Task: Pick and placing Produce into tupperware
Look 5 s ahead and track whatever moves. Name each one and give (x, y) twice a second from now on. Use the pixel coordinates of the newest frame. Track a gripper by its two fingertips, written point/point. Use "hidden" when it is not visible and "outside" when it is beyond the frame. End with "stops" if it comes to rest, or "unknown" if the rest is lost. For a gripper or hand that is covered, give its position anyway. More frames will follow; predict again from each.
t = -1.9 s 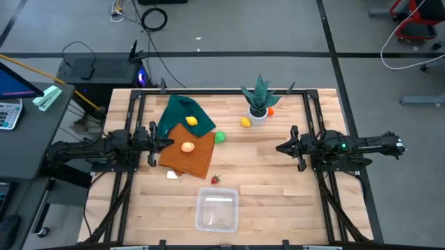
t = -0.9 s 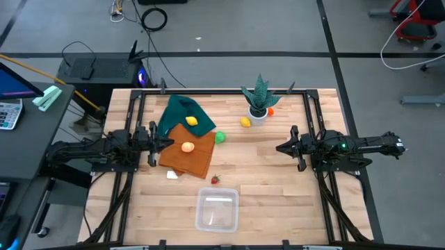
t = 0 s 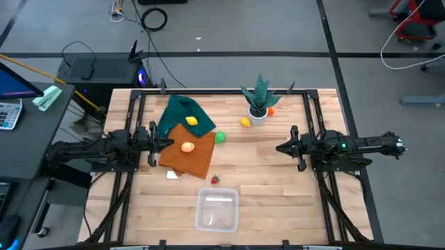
robot's left gripper: (174, 141)/(174, 142) (174, 141)/(174, 142) (173, 138)/(173, 140) (159, 122)/(159, 123) (140, 106)/(140, 107) (153, 96)/(153, 96) (165, 86)/(166, 86) (185, 90)/(186, 90) (193, 94)/(194, 95) (196, 100)/(197, 100) (193, 113)/(198, 120)
robot's right gripper: (276, 149)/(276, 149) (276, 149)/(276, 149) (287, 126)/(287, 126) (301, 110)/(301, 110) (318, 99)/(318, 99) (326, 90)/(326, 90) (326, 88)/(326, 88) (313, 88)/(314, 87) (308, 91)/(309, 91) stops

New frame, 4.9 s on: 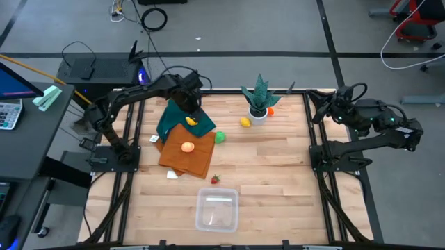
robot's left gripper: (194, 113)/(198, 117) (191, 108)/(195, 121) (188, 113)/(189, 126) (193, 112)/(191, 124) (194, 115)/(192, 127) (194, 118)/(192, 129) (193, 119)/(192, 127) (190, 118)/(189, 126) (187, 117)/(186, 125) (186, 118)/(186, 125) (190, 118)/(190, 126)
robot's right gripper: (307, 92)/(308, 92) (303, 95)/(304, 94) (295, 98)/(296, 97) (292, 100)/(293, 99) stops

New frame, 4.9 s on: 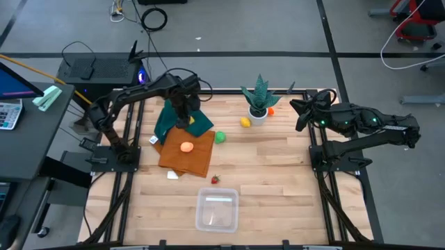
yellow lemon: (188, 120) (198, 135) (206, 152) (216, 175) (218, 194) (219, 208) hidden hidden hidden hidden hidden
robot's left gripper: (188, 117)/(189, 124) (198, 131)/(197, 139) (208, 150)/(205, 159) (218, 172)/(218, 182) (218, 196)/(218, 206) (218, 205)/(219, 215) (216, 200)/(215, 210) stops
robot's right gripper: (290, 102)/(291, 101) (291, 104)/(292, 103) (291, 105)/(292, 104) (288, 115)/(289, 115) (286, 129)/(286, 128) (283, 138)/(283, 137) (279, 143)/(280, 142) stops

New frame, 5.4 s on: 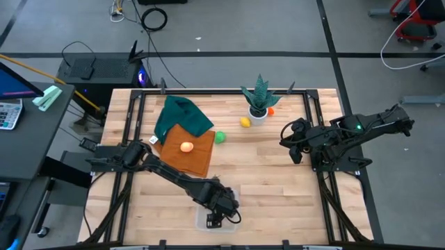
robot's left gripper: (218, 199)/(218, 215) (223, 182)/(226, 198) (208, 160)/(212, 174) (184, 151)/(190, 163) (175, 140)/(179, 151) (181, 128)/(182, 140) (185, 132)/(184, 143) (187, 134)/(187, 148) (189, 137)/(190, 152) (188, 141)/(189, 154) (188, 143)/(189, 153)

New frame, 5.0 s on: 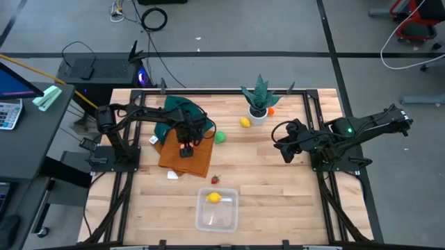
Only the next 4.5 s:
pale orange peach: (186, 147) (185, 147) (184, 146) hidden hidden (214, 175) (218, 202) (216, 210) hidden hidden
robot's left gripper: (188, 143)/(189, 153) (188, 144)/(188, 153) (186, 143)/(187, 152) (200, 136)/(200, 146) (210, 148)/(208, 159) (217, 170)/(215, 182) (222, 199)/(221, 212) (222, 209)/(221, 221) (217, 204)/(216, 216) (213, 202)/(212, 214)
robot's right gripper: (274, 145)/(276, 142) (274, 145)/(276, 142) (274, 145)/(276, 142) (274, 145)/(277, 142) (274, 145)/(277, 142) (274, 149)/(277, 146) (285, 178)/(287, 175) (289, 196)/(290, 192) (284, 199)/(287, 195) (282, 196)/(285, 192)

